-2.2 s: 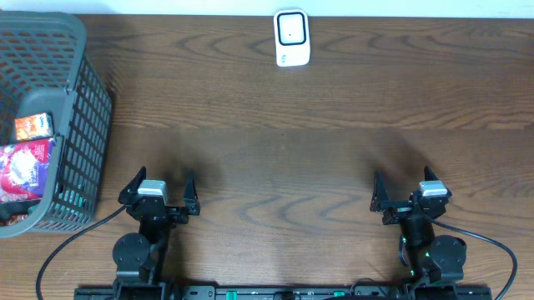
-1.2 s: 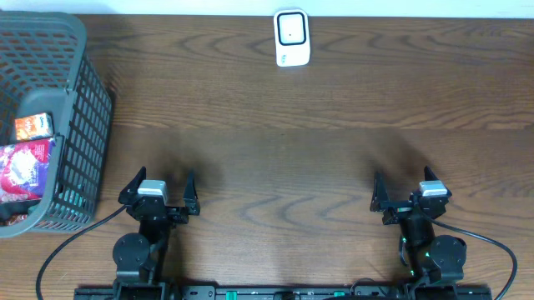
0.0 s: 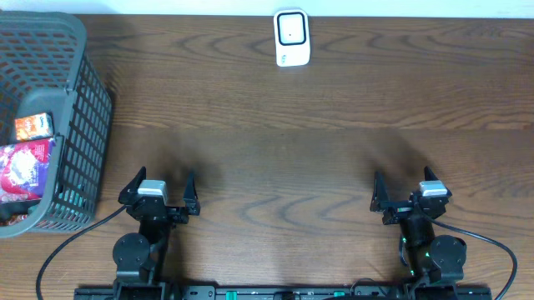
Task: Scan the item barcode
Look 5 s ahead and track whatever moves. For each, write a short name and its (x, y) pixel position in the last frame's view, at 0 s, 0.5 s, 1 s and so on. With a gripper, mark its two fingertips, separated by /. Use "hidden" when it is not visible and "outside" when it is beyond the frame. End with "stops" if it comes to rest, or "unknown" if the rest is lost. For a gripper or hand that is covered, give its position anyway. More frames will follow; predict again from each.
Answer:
robot's left gripper: (147, 169)/(191, 172) (147, 169)/(191, 172) (153, 163)/(197, 170) (126, 163)/(186, 179) (107, 58)/(173, 75) outside outside outside (17, 149)/(42, 118) (34, 167)/(55, 136) (43, 157)/(45, 155)

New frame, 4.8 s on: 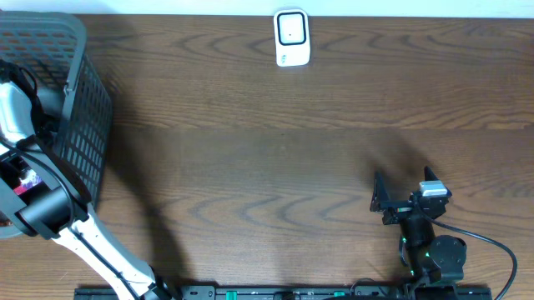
pink and purple pack: (22, 170) (23, 162) (9, 68) (121, 21) (234, 57) (267, 108) (286, 122) stops
robot's left gripper: (41, 163)/(52, 149) (33, 140)/(35, 138) outside outside (258, 61)/(261, 62) (277, 104)/(284, 105) (252, 75)/(289, 80) outside outside (2, 123)/(25, 87) (21, 130)/(42, 98)

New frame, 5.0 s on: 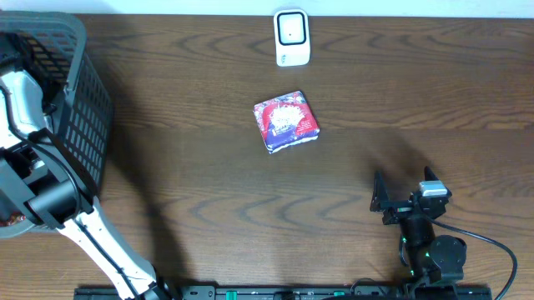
pink and purple pack: (286, 122) (286, 122) (286, 122) (286, 122) (286, 122) (286, 122) (286, 122) (286, 122) (289, 122) (302, 122) (305, 122)
small orange packet: (33, 127) hidden hidden hidden hidden (148, 21) (212, 81) (235, 112) (247, 111) (266, 105) (262, 115)
robot's left gripper: (21, 130)/(42, 98) (32, 138)/(52, 111) (27, 133)/(48, 108) (37, 125)/(39, 123) outside (125, 16)/(128, 14) (212, 77)/(216, 77) (230, 115)/(233, 115) (244, 112)/(247, 111) (269, 102)/(272, 102) (262, 111)/(265, 111)

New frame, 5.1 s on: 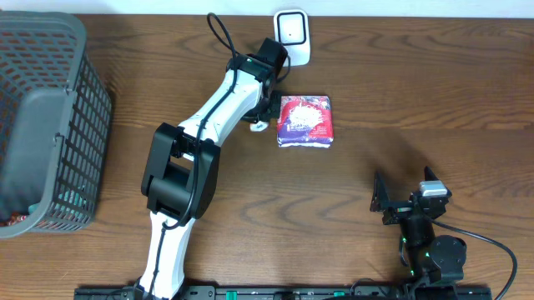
red-brown candy bar: (21, 220) (21, 220) (21, 220) hidden hidden hidden hidden hidden (23, 187) (35, 91) (168, 50)
teal packet: (58, 202) (58, 202) (58, 202) (58, 202) (58, 202) (58, 202) (60, 203) (64, 193) (65, 185) (65, 185) hidden
robot's left gripper: (259, 115)/(262, 116) (244, 109)/(271, 112) (94, 18)/(140, 4) outside/(3, 80) outside/(8, 141) (22, 206)/(33, 172) (17, 230)/(26, 197) (32, 228)/(35, 214) (18, 183)/(19, 181) outside (181, 35)/(182, 34)

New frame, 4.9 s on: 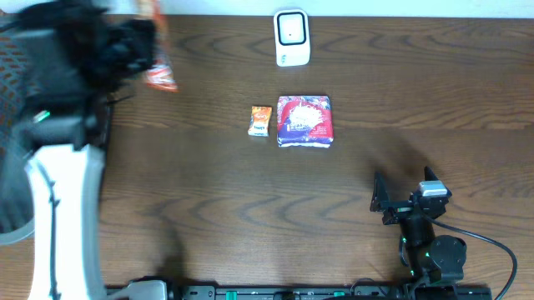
red-brown candy bar: (155, 40) (221, 88) (226, 98) (231, 107) (235, 117) stops
teal packet: hidden (65, 185) (65, 185) (65, 185) (65, 185) (65, 185) (65, 185) (65, 185) hidden (58, 173) (58, 173)
robot's left gripper: (155, 25)/(157, 25) (225, 80)/(226, 80) (230, 97)/(238, 96) (147, 42)/(181, 35) outside (23, 171)/(32, 127) (60, 195)/(62, 158) (65, 193)/(64, 160) (68, 190)/(68, 171) outside (15, 167)/(16, 130)

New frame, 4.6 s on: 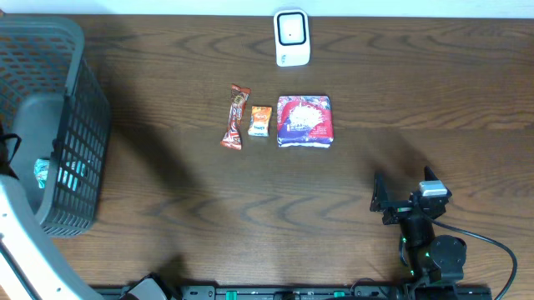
teal packet: (58, 173) (58, 173) (51, 161) (34, 130) (17, 98) (120, 92) (204, 93) (212, 117) (219, 120) (217, 123) (215, 125)
robot's left gripper: outside (28, 175)/(31, 141) (56, 186)/(61, 168) (53, 171)/(54, 168) outside (175, 42)/(179, 41) (191, 95)/(194, 95) (217, 119)/(220, 119) (218, 119)/(226, 120) (199, 113)/(234, 116) (131, 64)/(179, 56)

